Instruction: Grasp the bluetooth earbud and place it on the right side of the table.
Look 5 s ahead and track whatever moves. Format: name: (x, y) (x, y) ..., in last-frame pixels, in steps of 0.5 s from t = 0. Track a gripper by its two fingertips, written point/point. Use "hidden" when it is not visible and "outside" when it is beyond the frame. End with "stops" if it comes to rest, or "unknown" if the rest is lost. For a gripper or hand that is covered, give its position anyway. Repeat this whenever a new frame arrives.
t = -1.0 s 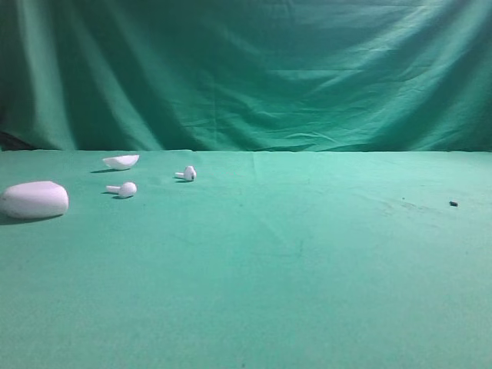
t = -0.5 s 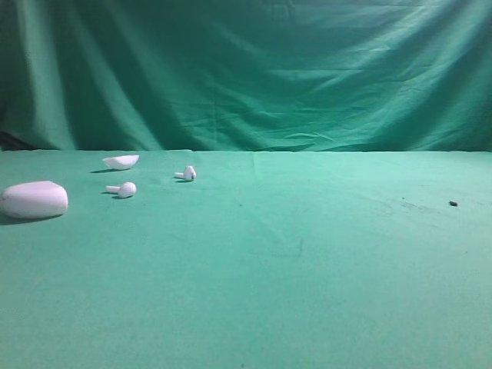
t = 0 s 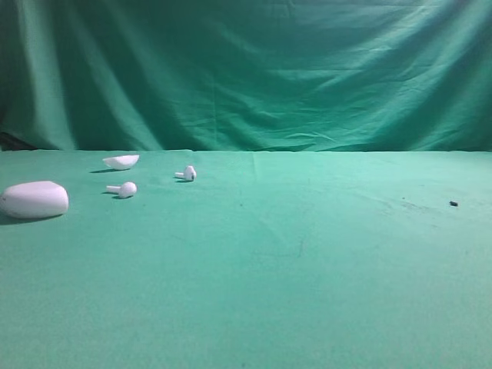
white bluetooth earbud: (187, 174) (187, 174) (187, 174) (187, 174) (187, 174) (187, 174) (187, 174) (187, 174) (188, 173) (259, 136) (376, 73)
black robot gripper: outside outside outside outside (364, 31)/(377, 33) (261, 78)/(296, 80) (174, 144)/(227, 141) (163, 176)/(208, 170) (177, 180)/(198, 177) (254, 140)/(267, 138) (370, 76)/(388, 74)

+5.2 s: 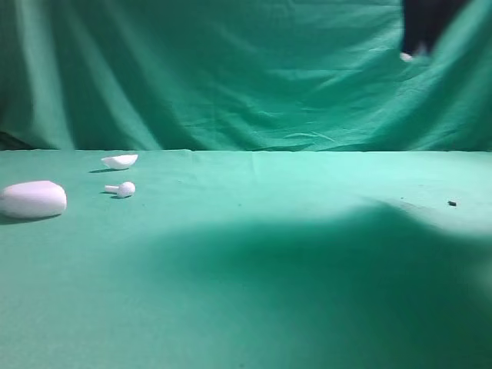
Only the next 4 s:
white bluetooth earbud: (414, 53) (484, 162) (482, 178) (480, 193) stops
black robot gripper: (407, 56)/(427, 54) (468, 160)/(484, 160) (460, 160)/(472, 161) (454, 161)/(460, 162) outside outside outside outside outside

